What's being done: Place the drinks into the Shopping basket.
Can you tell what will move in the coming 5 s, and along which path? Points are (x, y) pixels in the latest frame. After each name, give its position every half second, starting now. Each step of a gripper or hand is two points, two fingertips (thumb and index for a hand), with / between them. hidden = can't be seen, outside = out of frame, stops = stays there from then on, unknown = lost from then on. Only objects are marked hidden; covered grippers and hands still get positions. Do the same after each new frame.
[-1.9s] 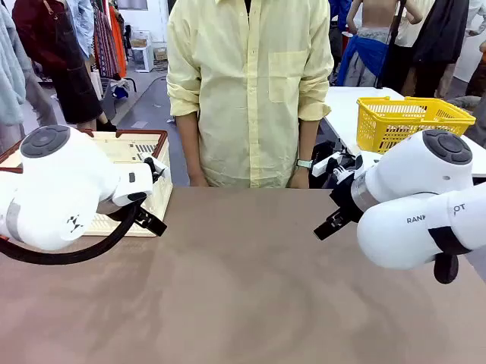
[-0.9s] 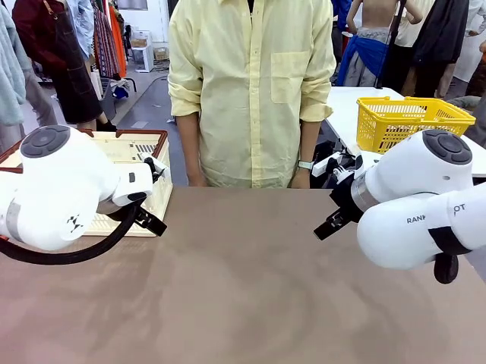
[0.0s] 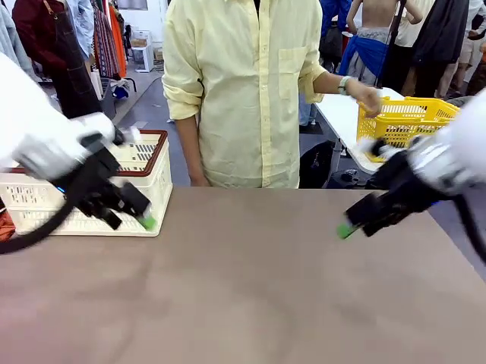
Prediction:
blue Pocari Sweat can: hidden hidden (390, 108) (325, 124) (252, 156) (177, 241) (148, 263) stops
hand on the left: (210, 196)/(204, 207) (210, 196)/(205, 208) (216, 190)/(211, 202) (255, 148)/(258, 160) (257, 148)/(260, 155) (193, 241)/(163, 239) (169, 260)/(136, 266) (176, 219)/(160, 228) (180, 194)/(175, 205) outside outside
hand on the right: (366, 111)/(376, 116) (384, 119)/(396, 124) (382, 96)/(393, 102) (323, 104)/(335, 116) (274, 125)/(284, 139) (288, 177)/(292, 184) (296, 187)/(300, 194) (282, 190)/(287, 199) (272, 191)/(279, 202) (296, 177)/(303, 186) (357, 142)/(369, 148)
robot's left gripper: (148, 225)/(118, 224) (26, 149)/(10, 178) outside outside outside outside outside outside (37, 185)/(1, 218) (138, 236)/(90, 248) (139, 235)/(92, 247)
robot's right gripper: (363, 232)/(336, 235) outside outside outside stops

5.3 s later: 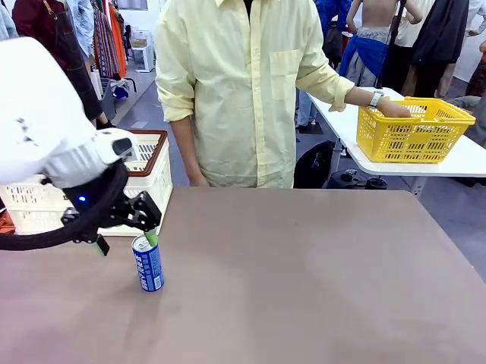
blue Pocari Sweat can: (148, 263) (148, 263) (148, 263) (148, 264) (144, 261) (114, 224) (71, 177) (75, 157) (78, 137) (90, 155) (104, 186)
blue Pocari Sweat can: hidden hidden (279, 130) (305, 213) (325, 279) stops
hand on the left: (210, 193)/(204, 205) (242, 166)/(242, 177) (272, 136)/(279, 148) (249, 154)/(249, 165) (230, 169)/(224, 179) (227, 170)/(222, 181) (222, 171)/(219, 181) outside outside outside outside
hand on the right: (394, 121)/(408, 125) (343, 116)/(355, 129) (280, 113)/(291, 135) (303, 196)/(313, 223) (321, 264)/(330, 295) (316, 266)/(330, 303) (311, 258)/(330, 293) (294, 227)/(306, 250) (277, 195)/(283, 208) (274, 186)/(279, 196) (316, 156)/(325, 161)
robot's left gripper: (152, 242)/(107, 250) (165, 245)/(124, 253) (170, 251)/(131, 255) (167, 255)/(135, 257) (157, 260)/(133, 261) (125, 209)/(99, 210) (77, 179)/(51, 182) (77, 170)/(51, 173) (84, 127)/(63, 129) (97, 152)/(79, 151) (112, 183)/(95, 181)

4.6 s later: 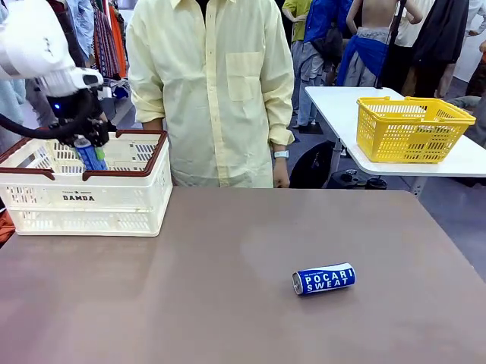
blue Pocari Sweat can: (93, 161) (107, 193) (107, 202) (106, 207) stops
green drink can: hidden hidden hidden hidden hidden (402, 98) (322, 110) (273, 111) (269, 104) (266, 98) (265, 98)
hand on the left: outside outside outside (217, 191)/(212, 203) (236, 190)/(230, 201) (257, 174)/(255, 187) (270, 136)/(277, 150) (267, 104)/(282, 121) (263, 100)/(278, 115) (259, 95)/(274, 110) (258, 95)/(273, 109)
hand on the right: (274, 186)/(279, 195) (327, 149)/(336, 152) (380, 129)/(396, 133) (414, 120)/(431, 124) (421, 106)/(437, 108) (400, 84)/(416, 87) (324, 90)/(335, 100) (271, 95)/(278, 100) (266, 91)/(266, 95) (260, 87)/(254, 91) (259, 87)/(252, 93)
robot's left gripper: (101, 159)/(83, 158) (112, 186)/(95, 183) (115, 186)/(91, 182) (111, 159)/(82, 159) (61, 106)/(38, 130) outside outside stops
robot's right gripper: outside outside outside outside outside outside outside outside outside outside (457, 240)/(429, 243)

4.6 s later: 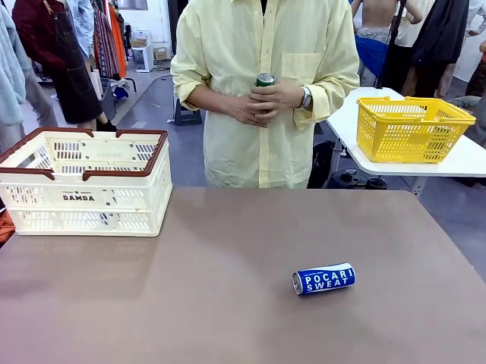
blue Pocari Sweat can: (323, 279) (323, 279) (323, 279) (323, 279) (323, 279) (323, 279) (323, 279) (323, 279) (323, 279) (325, 278) (338, 274)
green drink can: (265, 97) (265, 98) (265, 100) (265, 101) (265, 102) (263, 102) (262, 102) (262, 102) (262, 102) (262, 105) (259, 109)
hand on the left: (258, 94)/(273, 108) (258, 95)/(273, 110) (259, 97)/(273, 111) (259, 98)/(273, 112) (259, 98)/(273, 113) (257, 98)/(272, 113) (256, 98)/(271, 114) (256, 98)/(271, 114) (256, 98)/(271, 114) (255, 99)/(269, 114) (252, 99)/(262, 109)
hand on the right: (259, 86)/(251, 90) (259, 88)/(252, 93) (259, 90)/(252, 96) (260, 92)/(253, 99) (260, 92)/(253, 100) (258, 93)/(251, 101) (257, 93)/(250, 101) (257, 93)/(250, 101) (257, 93)/(250, 101) (258, 95)/(248, 108) (268, 109)/(257, 127)
robot's right gripper: outside (447, 235)/(419, 242) (441, 233)/(412, 241) (384, 256)/(345, 259) (360, 245)/(326, 248) (346, 245)/(336, 265) (333, 250)/(352, 278) (329, 250)/(346, 279) (321, 267)/(337, 296) (323, 272)/(333, 291) (331, 281)/(337, 293)

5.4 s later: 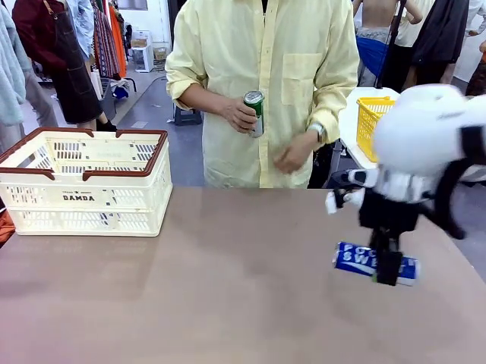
blue Pocari Sweat can: (376, 264) (362, 256) (342, 250) (291, 252) (241, 255) (219, 259) (217, 264) (214, 269) (214, 271) (217, 271) (218, 271)
green drink can: (254, 114) (152, 188) (70, 248) stops
hand on the left: (247, 99)/(256, 113) (156, 176)/(139, 183) (92, 233)/(58, 235) (137, 215)/(114, 221) (181, 197)/(170, 207) (195, 191)/(189, 202) (190, 192)/(184, 203) (184, 194)/(178, 204) (185, 194)/(179, 205) (191, 192)/(184, 204) (203, 192)/(196, 204)
hand on the right: (276, 159)/(279, 169) (287, 175)/(290, 185) (295, 188)/(300, 198) outside outside outside outside outside outside (303, 169)/(309, 177) (341, 156)/(350, 162)
robot's right gripper: (370, 280)/(372, 291) (393, 278)/(392, 288) (329, 270)/(319, 275) (226, 263)/(209, 259) (219, 265)/(202, 262) (226, 279)/(210, 275) (217, 281)/(201, 278) (228, 277)/(195, 271) (230, 271)/(194, 265) (275, 238)/(237, 228) (383, 227)/(369, 190)

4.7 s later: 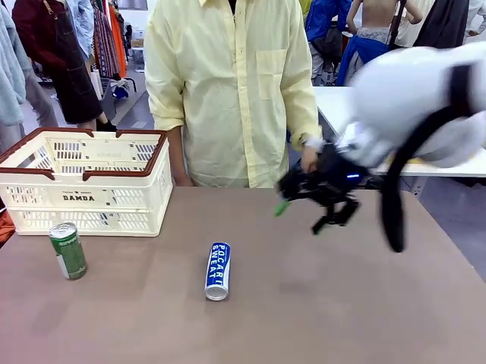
green and silver can: hidden hidden hidden (445, 95) (404, 85) (313, 116) (291, 158) (324, 233) (339, 271) (342, 282) (339, 286)
hand on the left: (194, 192)/(187, 204) (209, 192)/(203, 204) (224, 192)/(219, 203) (228, 191)/(223, 203) (249, 182)/(246, 193) (271, 143)/(276, 158) (263, 137)/(267, 152) (243, 163)/(241, 175) (235, 175)/(231, 185) stops
hand on the right: (303, 169)/(309, 177) (367, 147)/(377, 152) (431, 126)/(445, 127) (431, 96)/(446, 95) (393, 77)/(414, 83) (317, 101)/(319, 114) (295, 148)/(291, 164) (317, 233)/(325, 243) (327, 268)/(331, 283) (328, 268)/(321, 293) (326, 268)/(317, 293)
robot's left gripper: outside outside outside outside (15, 141)/(1, 177) (151, 211)/(119, 218) (146, 207)/(115, 216) (217, 240)/(179, 241) (148, 220)/(124, 232) (98, 235)/(78, 252) (207, 243)/(169, 250)
robot's right gripper: (312, 232)/(276, 213) (421, 222)/(428, 177) (452, 210)/(471, 167) stops

